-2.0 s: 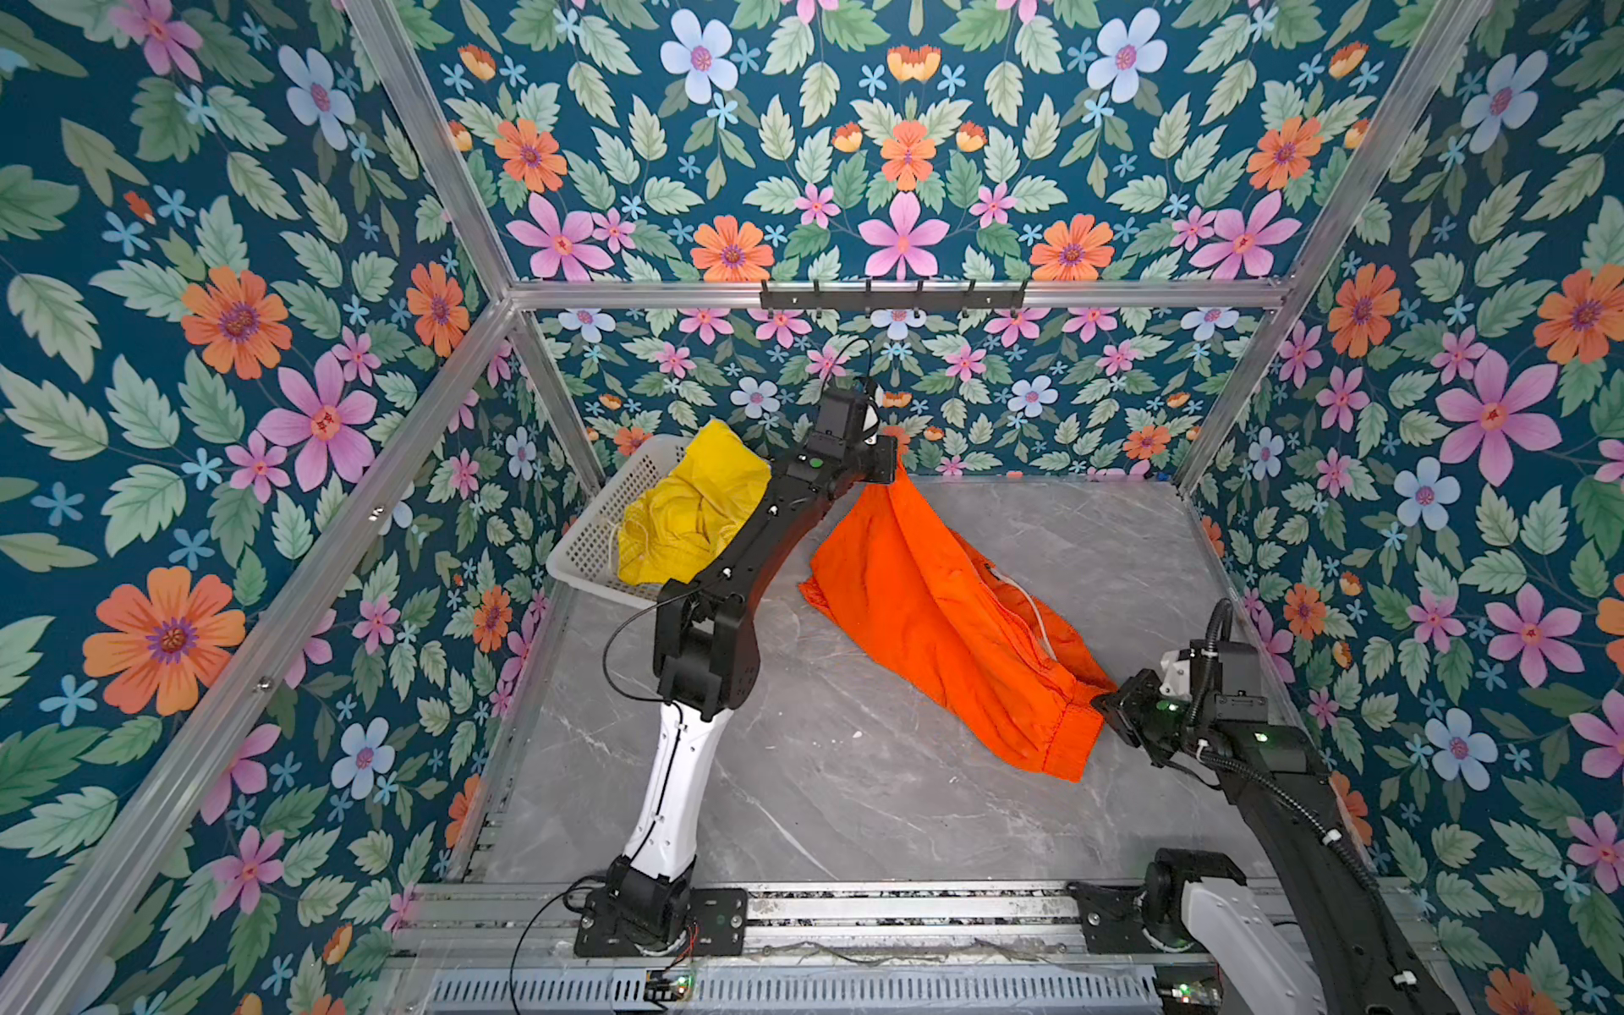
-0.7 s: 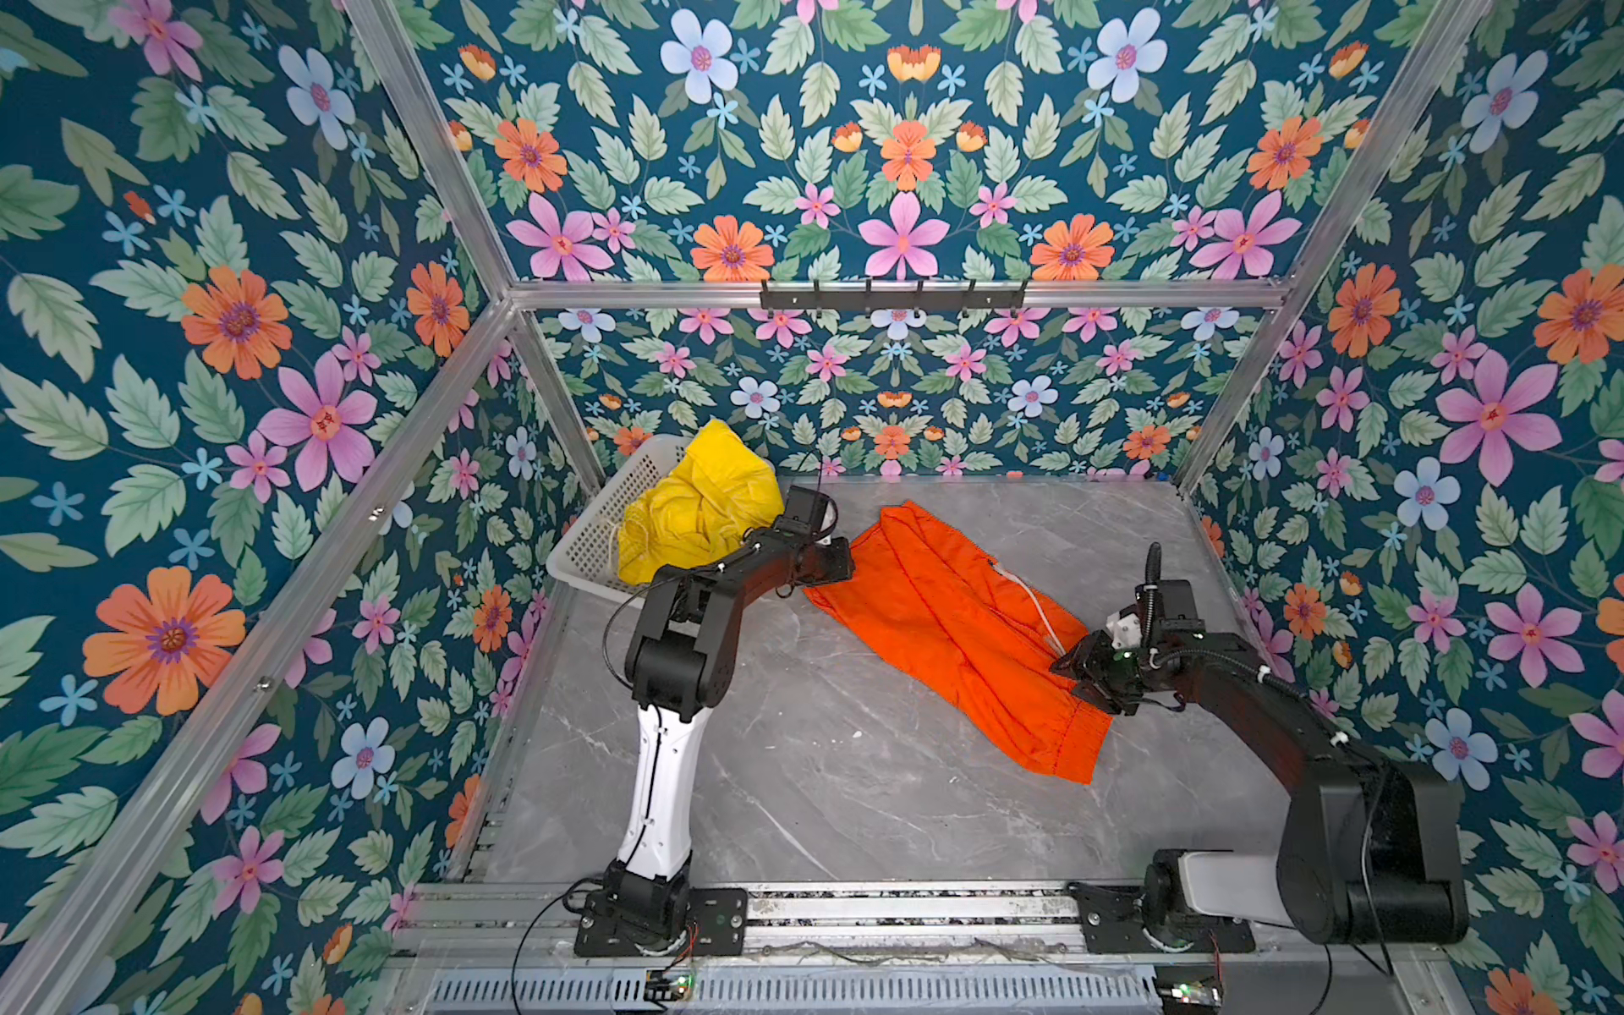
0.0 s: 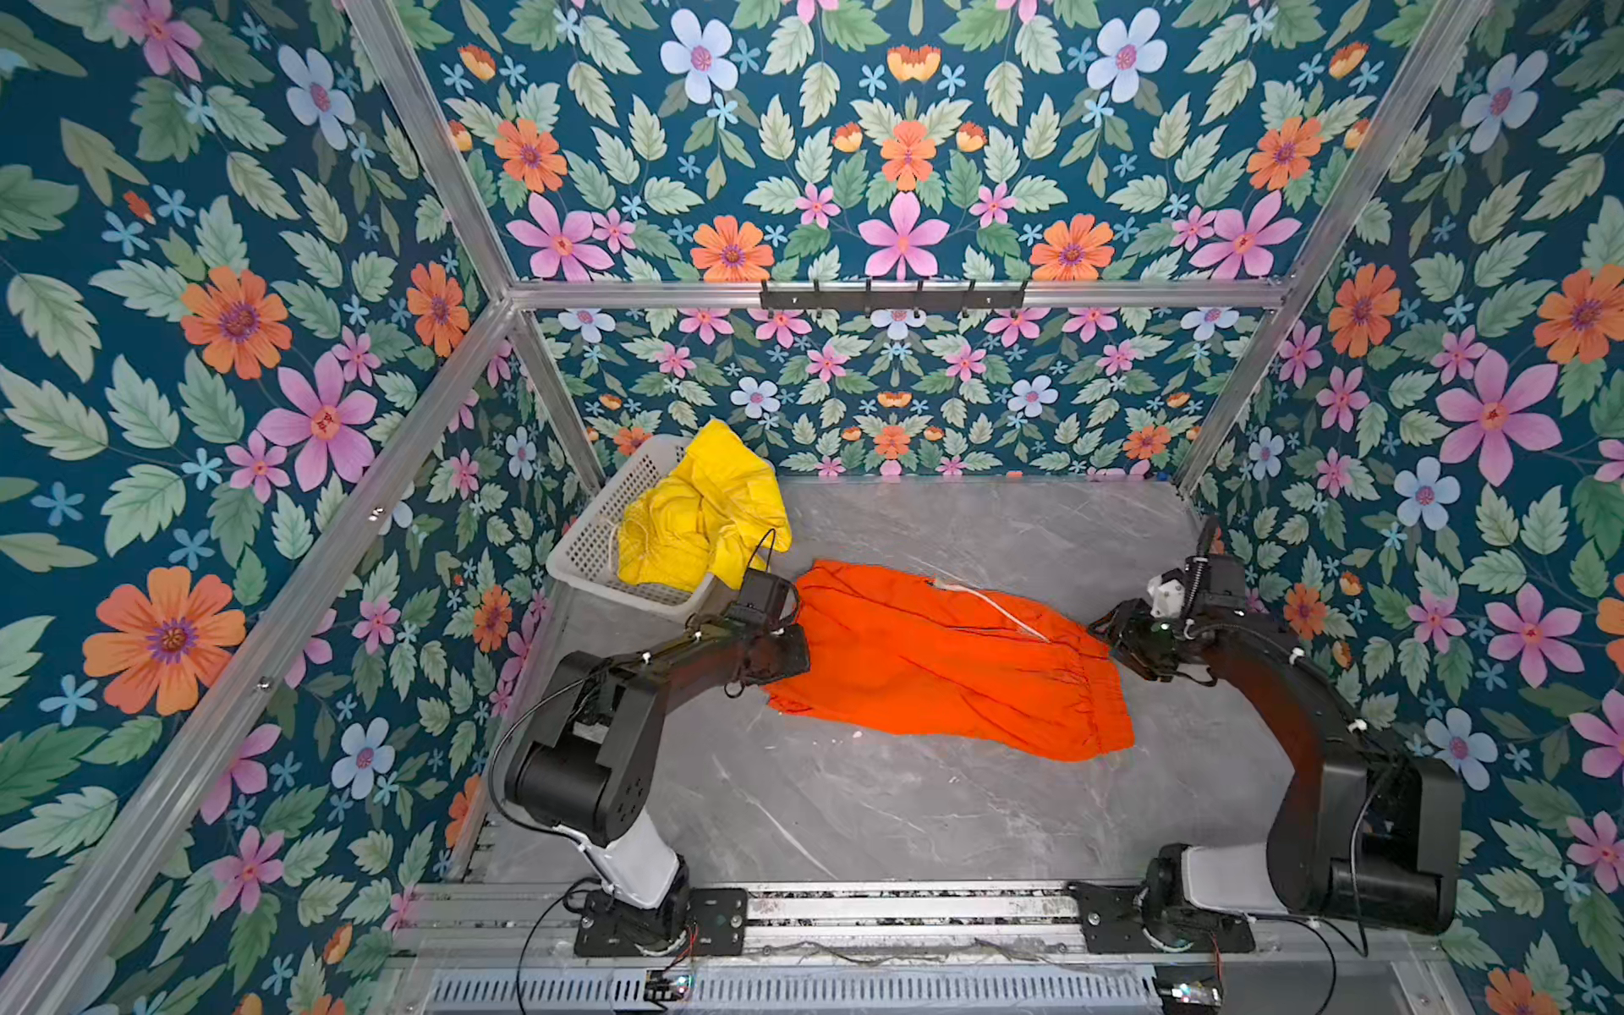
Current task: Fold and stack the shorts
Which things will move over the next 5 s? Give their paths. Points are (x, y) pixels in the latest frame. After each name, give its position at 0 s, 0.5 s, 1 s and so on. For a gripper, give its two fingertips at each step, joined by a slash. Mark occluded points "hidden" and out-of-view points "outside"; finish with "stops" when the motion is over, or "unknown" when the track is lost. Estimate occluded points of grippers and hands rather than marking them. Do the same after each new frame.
robot's left gripper: (783, 664)/(806, 657) (814, 593)/(839, 591) (898, 573)/(916, 591) (934, 594)/(943, 621) (945, 611)/(949, 640) (942, 628)/(944, 648) (943, 634)/(944, 635) (966, 582)/(967, 583) (968, 535)/(983, 559) (942, 568)/(966, 587) (1023, 587)/(1048, 617)
robot's right gripper: (1089, 630)/(1110, 650) (1087, 650)/(1111, 672) (1103, 648)/(1130, 672) (1086, 659)/(1102, 675) (1087, 662)/(1095, 671) (1088, 662)/(1093, 667) (1092, 657)/(1092, 658) (1110, 635)/(1110, 636) (1109, 609)/(1126, 631) (1057, 609)/(1077, 623) (1083, 587)/(1101, 606)

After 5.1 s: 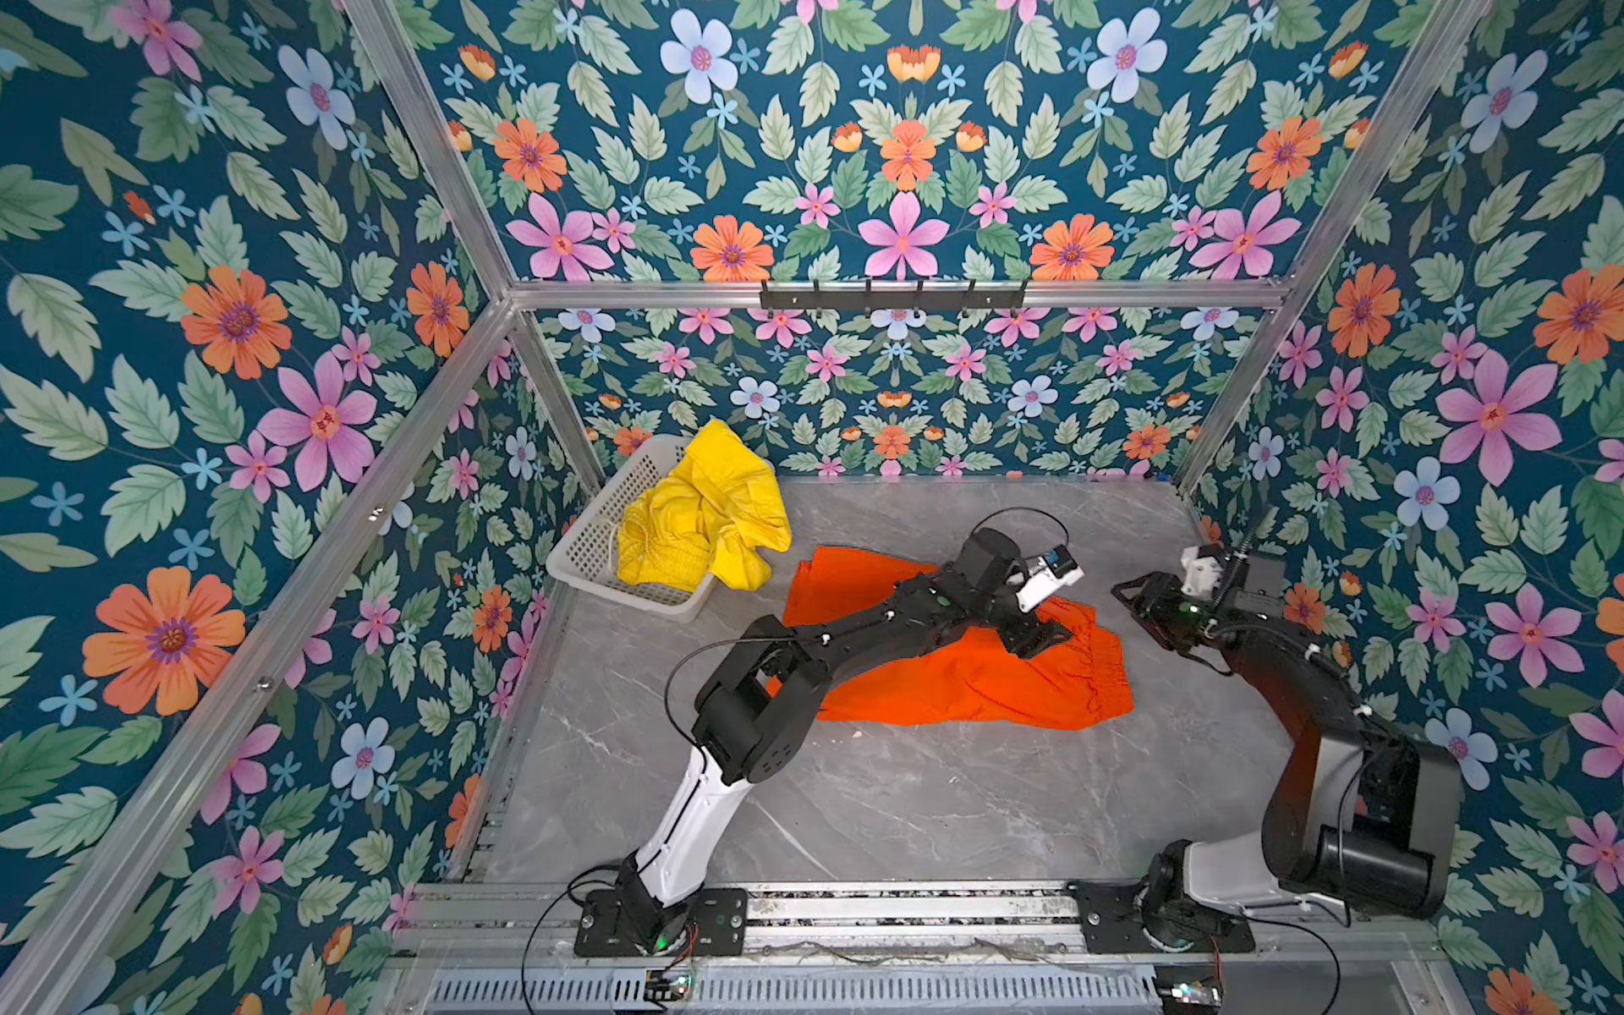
orange shorts: (944, 642) (936, 639) (926, 637) (913, 639) (916, 642) (974, 642) (987, 637) (984, 632) (965, 642) (950, 651) (949, 647)
robot's left gripper: (1049, 599)/(1072, 636) (1081, 671)/(1093, 723) (1056, 677)/(1066, 705) (1051, 668)/(1059, 682) (1057, 653)/(1071, 678) (936, 593)/(966, 604) (853, 644)/(882, 641) (857, 642)/(875, 640) (870, 638)/(881, 637) (866, 639)/(884, 636) (836, 624)/(863, 620)
robot's right gripper: (1116, 590)/(1133, 611) (1147, 633)/(1160, 660) (1133, 635)/(1149, 672) (1088, 641)/(1096, 683) (1067, 642)/(1069, 658) (1113, 610)/(1119, 616) (1109, 583)/(1117, 586) (1079, 564)/(1088, 565) (968, 581)/(976, 578) (909, 616)/(924, 612) (934, 589)/(965, 591)

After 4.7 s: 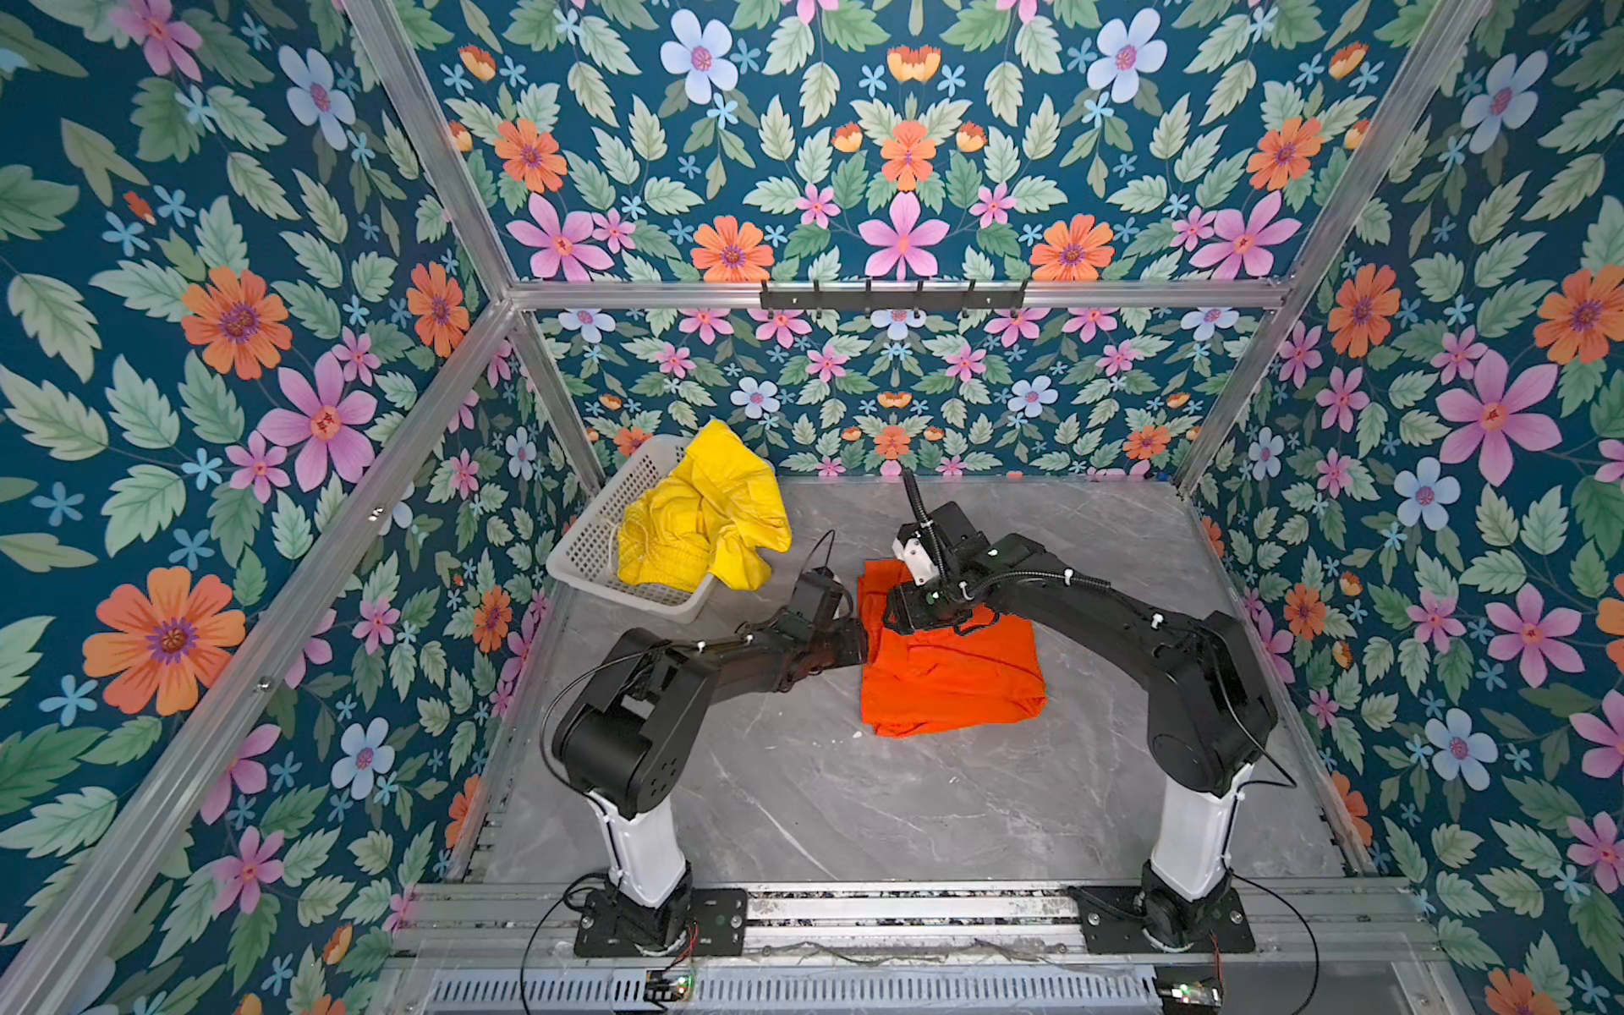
orange shorts: (949, 652) (949, 645) (946, 645) (950, 642) (978, 621) (1040, 587) (1091, 555) (1116, 546) stops
robot's left gripper: (841, 644)/(867, 640) (862, 619)/(888, 617) (861, 651)/(880, 650) (858, 650)/(880, 648) (836, 611)/(867, 607) (822, 596)/(853, 591) (828, 584)/(858, 580) (819, 571)/(850, 567) (749, 534)/(784, 525) (699, 506)/(740, 492) (704, 505)/(735, 485)
robot's right gripper: (887, 620)/(920, 614) (985, 594)/(1017, 604) (1007, 630)/(1035, 648) (1005, 639)/(1012, 644) (1036, 601)/(1036, 602) (1105, 567)/(1105, 568) (1153, 535)/(1154, 535) (1158, 511)/(1211, 524) (1078, 540)/(1131, 545) (961, 603)/(1009, 596) (944, 604)/(992, 598)

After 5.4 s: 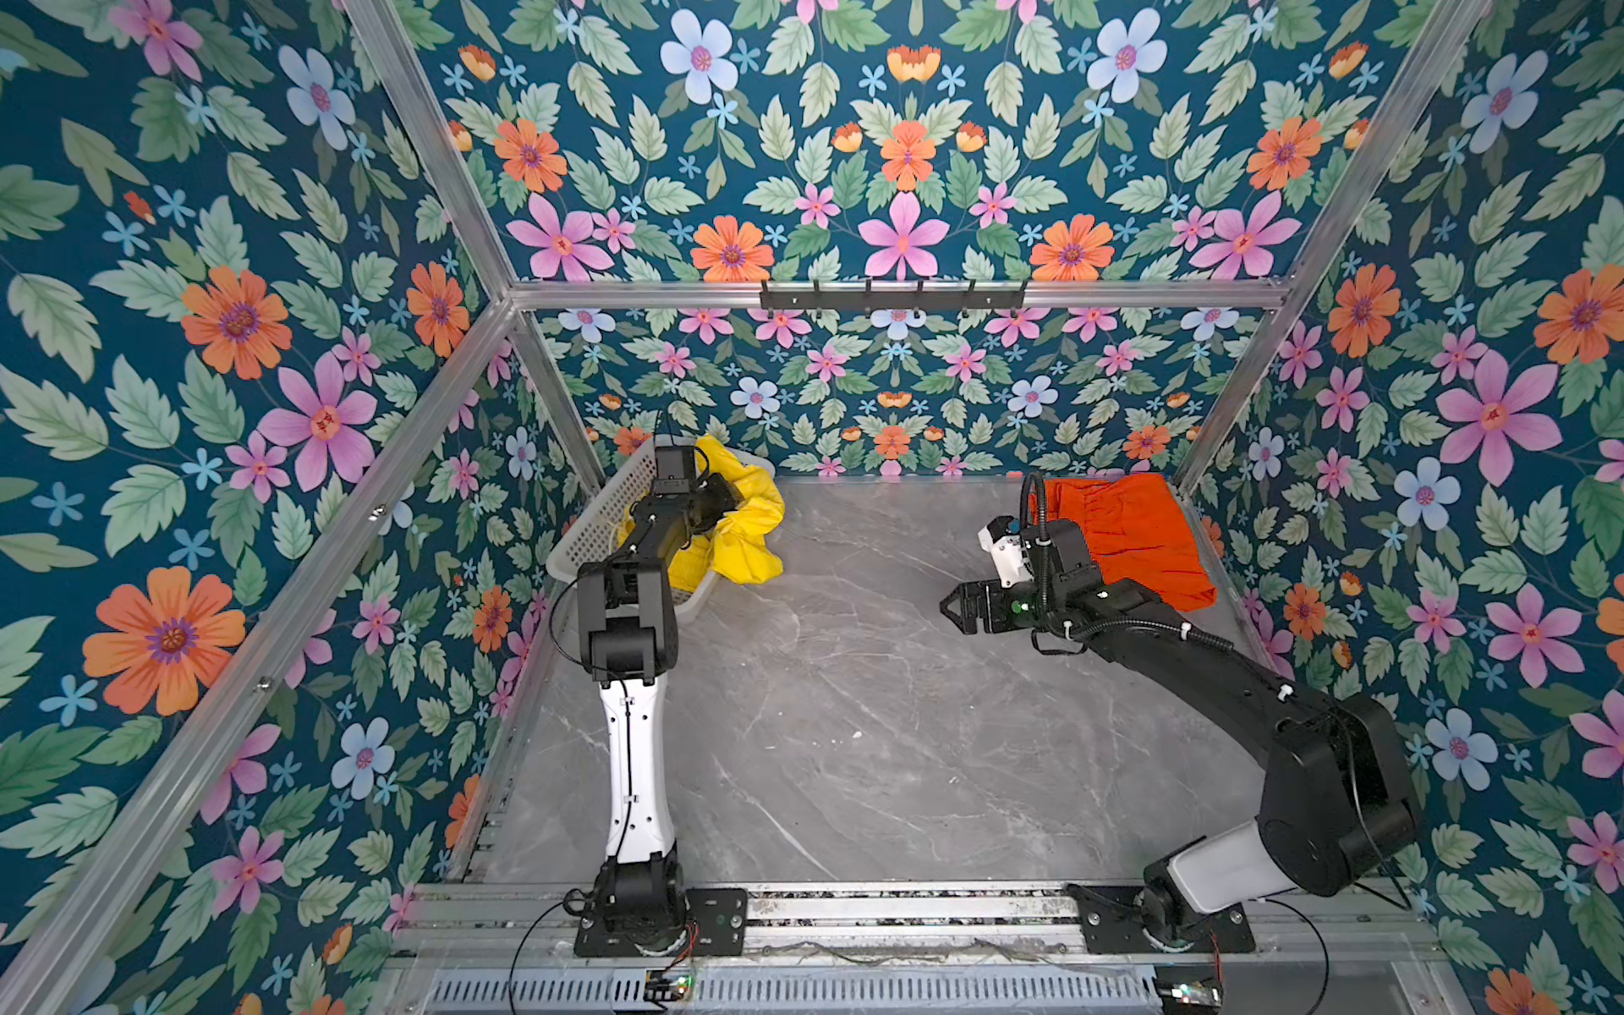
yellow shorts: (703, 520) (710, 485) (810, 478) (901, 564) (939, 618) (946, 629) (946, 629) (946, 629) (944, 633) (939, 640) (927, 645)
white plastic basket: (647, 528) (647, 528) (670, 536) (708, 543) (708, 543) (708, 543) (708, 543) (681, 559) (667, 566) stops
robot's left gripper: (728, 496)/(731, 494) (709, 400)/(710, 400) (842, 379)/(843, 379) (946, 467)/(957, 471) (857, 535)/(893, 538) (803, 555)/(843, 552) (735, 578)/(778, 581) (740, 598)/(763, 596) (722, 580)/(759, 574) (737, 552)/(777, 551) (855, 607)/(886, 629)
robot's right gripper: (943, 606)/(990, 600) (951, 599)/(997, 594) (962, 586)/(1009, 585) (1005, 595)/(1056, 605) (982, 598)/(1034, 599) (920, 669)/(969, 661) (917, 689)/(966, 680) (917, 691)/(964, 683) (915, 686)/(960, 678) (930, 660)/(934, 659) (918, 566)/(919, 566)

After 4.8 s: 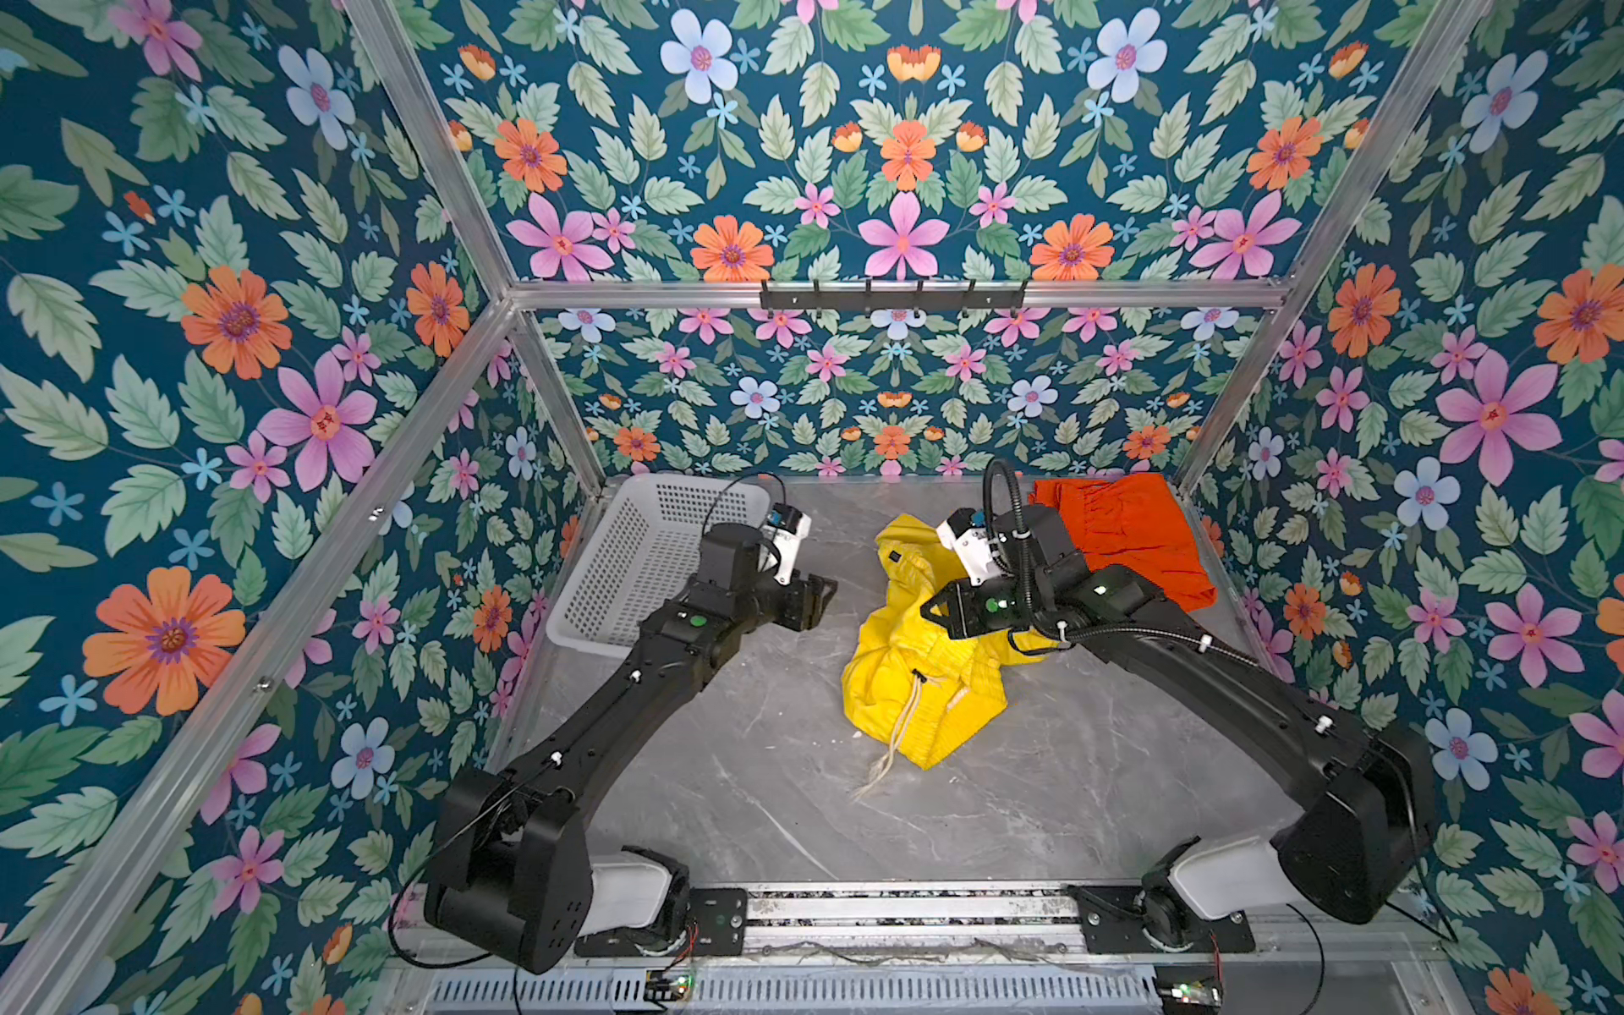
yellow shorts: (936, 645) (923, 638) (939, 611) (939, 596) (902, 587) (883, 611) (892, 625) (896, 620) (893, 612) stops
robot's left gripper: (804, 576)/(839, 588) (860, 642)/(890, 668) (842, 663)/(877, 689) (855, 655)/(869, 664) (835, 608)/(836, 609) (846, 609)/(847, 609) (902, 643)/(903, 644) (913, 645)/(915, 645) (905, 624)/(905, 624) stops
robot's right gripper: (923, 609)/(924, 608) (921, 535)/(922, 535) (924, 504)/(925, 504) (922, 495)/(923, 495) (907, 474)/(908, 474) (953, 497)/(953, 498) (994, 550)/(1020, 563) (940, 684)/(968, 691) (909, 686)/(930, 700) (892, 676)/(905, 695) (889, 658)/(900, 675)

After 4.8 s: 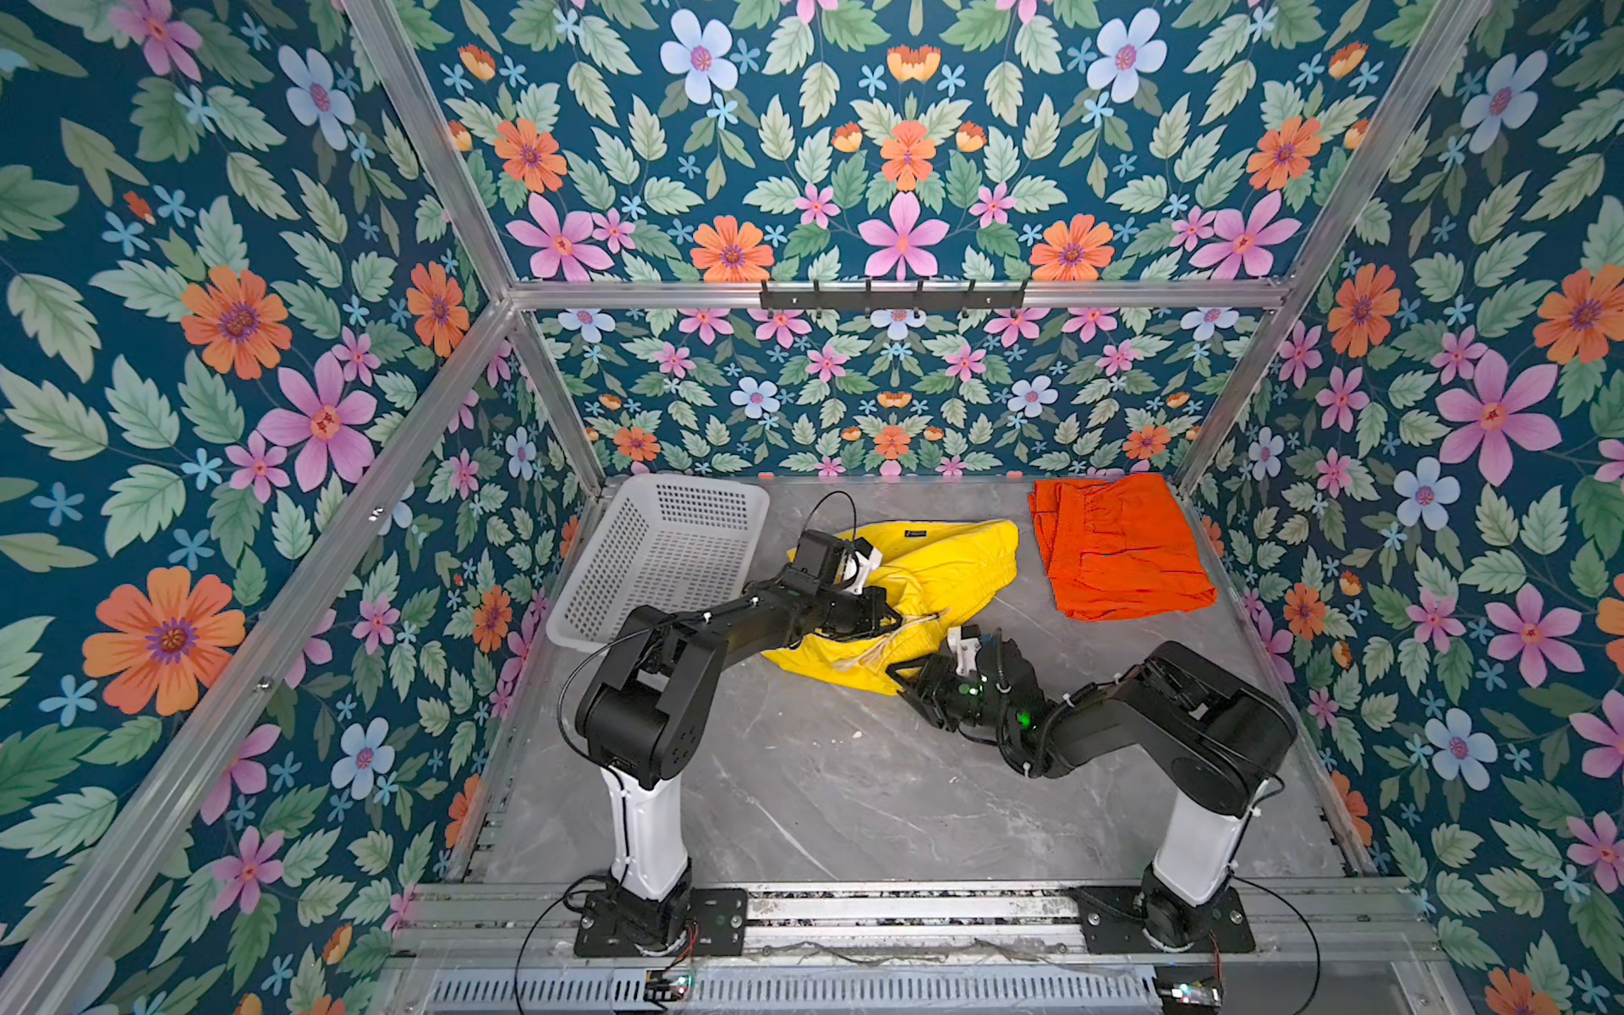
yellow shorts: (891, 604) (892, 601) (900, 607) (919, 642) (914, 665) (913, 670) (912, 681) (909, 687) (910, 689) (920, 659) (934, 612)
robot's left gripper: (901, 622)/(902, 622) (901, 621)/(902, 621) (864, 576)/(886, 574) (854, 608)/(881, 625) (913, 642)/(929, 677) (915, 627)/(926, 647) (933, 627)/(935, 630) (938, 638)/(939, 641) (948, 649)/(950, 651) (912, 611)/(934, 642) (847, 613)/(881, 636)
robot's right gripper: (890, 668)/(899, 686) (886, 654)/(895, 668) (916, 617)/(918, 619) (940, 611)/(944, 614) (939, 634)/(944, 639) (941, 630)/(945, 636) (977, 633)/(993, 655) (969, 636)/(979, 668) (957, 617)/(963, 649) (967, 570)/(968, 572) (981, 456)/(982, 457)

